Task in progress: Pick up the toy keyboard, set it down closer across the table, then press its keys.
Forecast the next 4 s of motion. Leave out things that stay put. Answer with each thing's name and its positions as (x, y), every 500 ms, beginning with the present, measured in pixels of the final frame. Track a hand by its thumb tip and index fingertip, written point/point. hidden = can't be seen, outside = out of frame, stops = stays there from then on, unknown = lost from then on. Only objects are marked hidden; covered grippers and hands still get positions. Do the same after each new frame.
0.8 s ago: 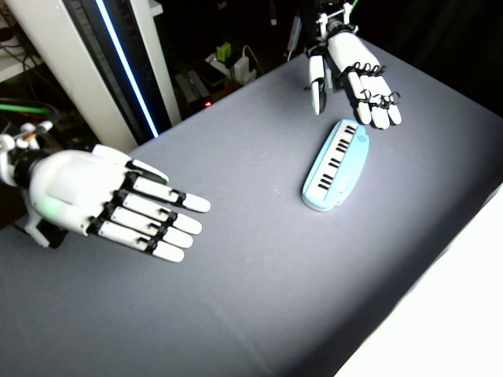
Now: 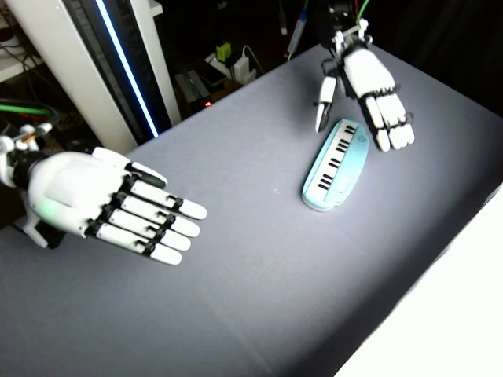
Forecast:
light blue toy keyboard: (336, 165) (336, 165) (335, 163) (290, 183) (245, 202) (237, 210) stops
left robot hand: (164, 182)/(204, 214) (164, 182)/(204, 214) (163, 185)/(202, 215) (164, 178)/(203, 209) (165, 171)/(203, 203) (163, 167)/(204, 195) (178, 170)/(220, 194) (183, 174)/(228, 197) (179, 175)/(226, 198)
right robot hand: (318, 130)/(385, 148) (310, 147)/(369, 177) (314, 149)/(363, 178) (276, 162)/(307, 200) (238, 174)/(252, 223) (244, 163)/(274, 212) (303, 138)/(352, 164) (335, 126)/(386, 135) (334, 123)/(384, 131)

